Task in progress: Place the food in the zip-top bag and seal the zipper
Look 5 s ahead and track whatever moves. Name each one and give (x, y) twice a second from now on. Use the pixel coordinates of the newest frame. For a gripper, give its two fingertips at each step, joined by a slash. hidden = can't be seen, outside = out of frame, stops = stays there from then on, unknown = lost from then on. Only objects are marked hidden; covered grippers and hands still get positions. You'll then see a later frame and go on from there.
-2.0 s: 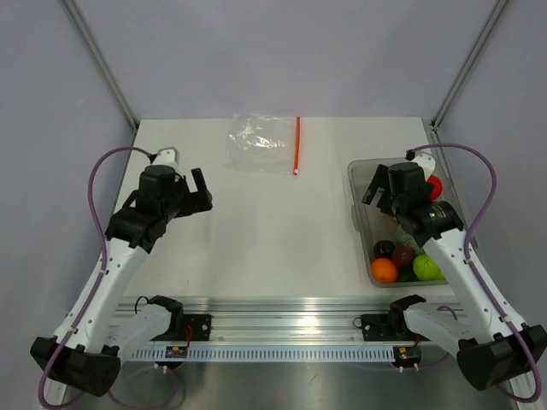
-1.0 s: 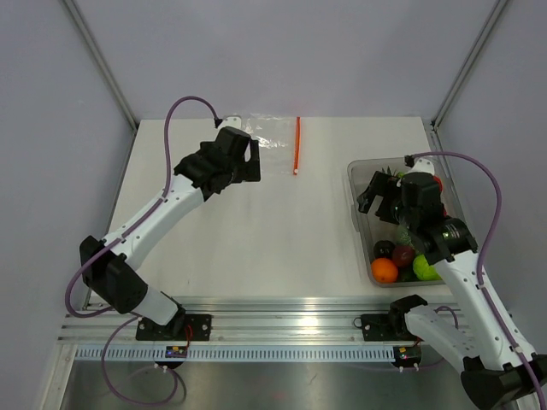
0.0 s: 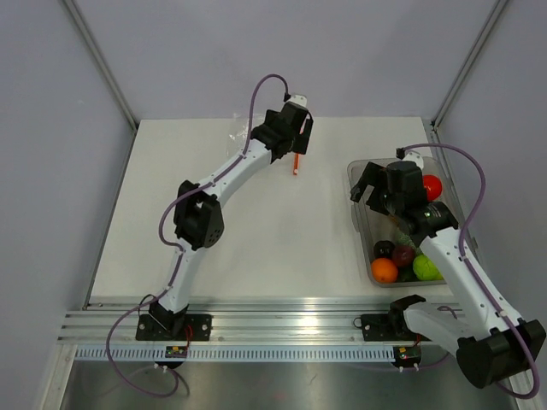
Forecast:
clear zip-top bag with orange zipper: (263, 144) (263, 144) (263, 144) (262, 144) (254, 157) (244, 190) (244, 202) stops
robot's left gripper: (272, 139)/(298, 144) (280, 158)/(300, 165) (284, 166)/(297, 170) (292, 175)/(295, 176) (283, 192)/(283, 192) (253, 240)/(275, 251) (276, 197)/(295, 204) (269, 199)/(283, 206) (266, 199)/(280, 207) stops
robot's right gripper: (353, 190)/(381, 201) (357, 199)/(384, 211) (357, 200)/(385, 213) (360, 203)/(387, 215) (361, 205)/(388, 217) (360, 207)/(388, 219) (359, 207)/(387, 219) (363, 208)/(391, 220) (363, 209)/(391, 221) stops

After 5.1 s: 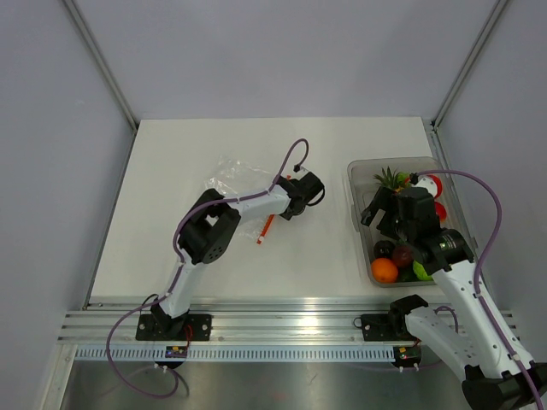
clear zip-top bag with orange zipper: (242, 200) (235, 197) (242, 199) (274, 196) (279, 198) (286, 201) (289, 200) stops
robot's left gripper: (262, 201)/(276, 209) (265, 202)/(267, 204) (272, 204)/(272, 204) (298, 195)/(298, 195) (302, 197)/(302, 197) (293, 194)/(293, 194) (289, 196)/(300, 198) (298, 198)/(308, 200) (298, 196)/(298, 197) (287, 189)/(287, 189) (297, 195)/(297, 195)
robot's right gripper: (363, 213)/(391, 225) (363, 213)/(391, 225) (361, 213)/(388, 225) (329, 201)/(351, 213) (308, 202)/(327, 213) (316, 198)/(316, 198) (313, 195)/(313, 195) (312, 197)/(312, 197) (323, 201)/(323, 201) (329, 209)/(329, 209) (334, 209)/(334, 209)

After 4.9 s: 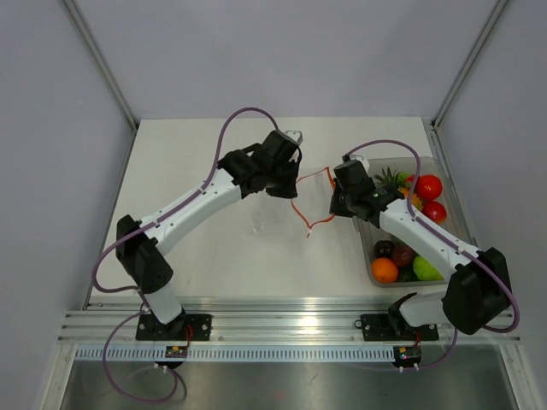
clear zip-top bag with orange zipper: (291, 202) (288, 199) (285, 197) (283, 196) (283, 196) (282, 196) (282, 196) (282, 196) (281, 194) (285, 192) (300, 189)
red chili pepper: (415, 184) (415, 184) hidden hidden hidden hidden hidden hidden hidden (400, 182) (371, 171)
robot's left gripper: (296, 194)/(296, 194) (304, 191)/(305, 191) (303, 190)/(303, 190) (301, 188)/(301, 188) (301, 190)/(301, 190) (302, 191)/(302, 191) (301, 190)/(301, 190) (301, 190)/(301, 190) (298, 187)/(299, 187) (303, 183)/(303, 183) (314, 180)/(314, 180)
robot's right gripper: (333, 208)/(333, 208) (332, 203)/(351, 206) (383, 193)/(407, 204) (402, 191)/(423, 203) (402, 179)/(422, 190) (403, 176)/(419, 185) (404, 180)/(415, 186) (410, 183)/(411, 184) (412, 182)/(413, 182) (403, 187)/(403, 187) (380, 178)/(380, 179)

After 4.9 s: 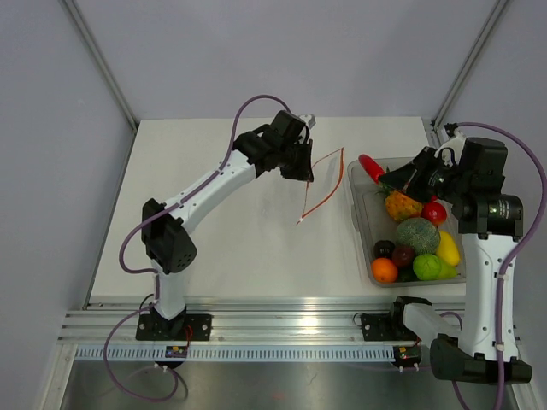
clear zip-top bag with orange zipper: (299, 189) (303, 190) (306, 190) (309, 191) (307, 193) (304, 193) (303, 194) (296, 195) (294, 198) stops
red chili pepper: (373, 170) (359, 176) (344, 183) (325, 181) (304, 207) (298, 211) (291, 212) (273, 210) stops
robot's left gripper: (312, 179)/(312, 179) (317, 177)/(317, 177) (320, 180)/(320, 180) (322, 183)/(322, 183) (314, 180)/(314, 180) (309, 176)/(309, 176) (305, 178)/(305, 178) (291, 174)/(291, 174) (291, 185)/(291, 185) stops
robot's right gripper: (383, 179)/(384, 179) (373, 181)/(373, 182) (355, 191)/(355, 192) (336, 187)/(337, 187) (337, 176)/(355, 181) (335, 181)/(357, 187) (340, 191)/(340, 191) (342, 193)/(342, 193) (332, 190)/(352, 195) (378, 175)/(404, 184) (380, 175)/(406, 175)

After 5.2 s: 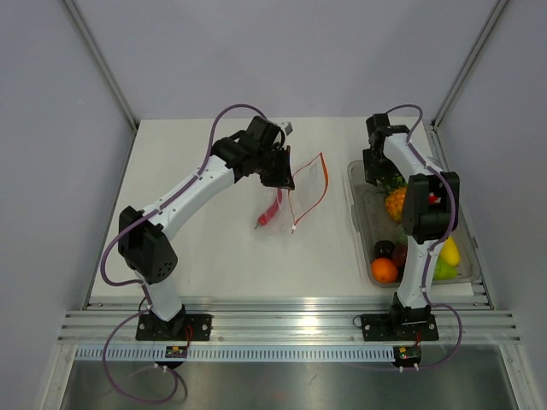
clear zip-top bag with orange zipper: (291, 197) (290, 197) (292, 194) (304, 193) (304, 196) (297, 204) (290, 211) (293, 207) (302, 198) (311, 192) (313, 179)
red chili pepper: (270, 210) (269, 209) (274, 210) (290, 212) (290, 213) (280, 215) (270, 221) (273, 222) (280, 219) (298, 218) (326, 209)
toy pineapple: (399, 199) (399, 197) (406, 181) (378, 152) (334, 161) (326, 179) (312, 190) (305, 199) (302, 200) (311, 200) (319, 180)
robot's left gripper: (293, 187)/(293, 187) (293, 189)/(293, 189) (298, 183)/(298, 183) (307, 180)/(307, 180) (306, 177)/(306, 177) (312, 172)/(312, 172) (311, 169)/(311, 169) (308, 173)/(308, 173) (304, 170)/(304, 170) (301, 168)/(301, 168) (283, 157)/(283, 157)
robot's right gripper: (377, 185)/(402, 182) (390, 187)/(390, 187) (411, 154)/(411, 154) (392, 124)/(392, 124) (346, 141)/(346, 141) (342, 160)/(342, 160) (329, 171)/(329, 171) (311, 186)/(326, 193) (345, 174)/(366, 184) (339, 198)/(339, 198) (312, 170)/(312, 170)

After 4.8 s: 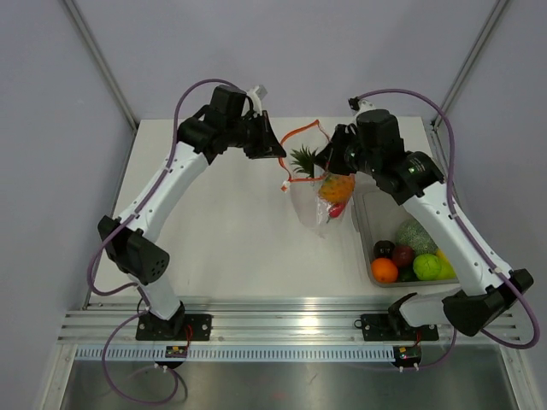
clear zip-top bag with orange zipper: (318, 177) (303, 183) (289, 190) (287, 193) (287, 198) (286, 197) (285, 197) (285, 196) (292, 197) (301, 197) (304, 197)
red chili pepper: (338, 208) (301, 212) (267, 217) (268, 223) (258, 222) (254, 220) (254, 219) (254, 219) (257, 217) (268, 217) (271, 218)
toy pineapple: (326, 177) (305, 186) (285, 194) (285, 199) (282, 204) (280, 203) (279, 203) (279, 202) (286, 204) (297, 204) (300, 204)
orange-red tomato with green leaves: hidden hidden (432, 187) (432, 187) hidden (432, 187) (432, 188) (430, 187) (428, 187) (425, 173) (358, 178)
robot's left gripper: (286, 154)/(286, 154) (278, 188)/(278, 188) (270, 166)/(270, 166) (268, 173)/(268, 173) (276, 174)/(276, 174) (275, 173)/(275, 173) (276, 174)/(276, 174) (277, 173)/(277, 173) (291, 173)/(291, 173) (298, 174)/(298, 174) (299, 173)/(299, 173)
robot's right gripper: (315, 160)/(315, 160) (315, 191)/(315, 191) (324, 186)/(324, 186) (320, 189)/(337, 191) (339, 162)/(367, 166) (408, 188)/(434, 203) (423, 180)/(448, 195) (422, 179)/(444, 194) (422, 182)/(438, 193) (424, 172)/(440, 185) (343, 173)/(360, 177)

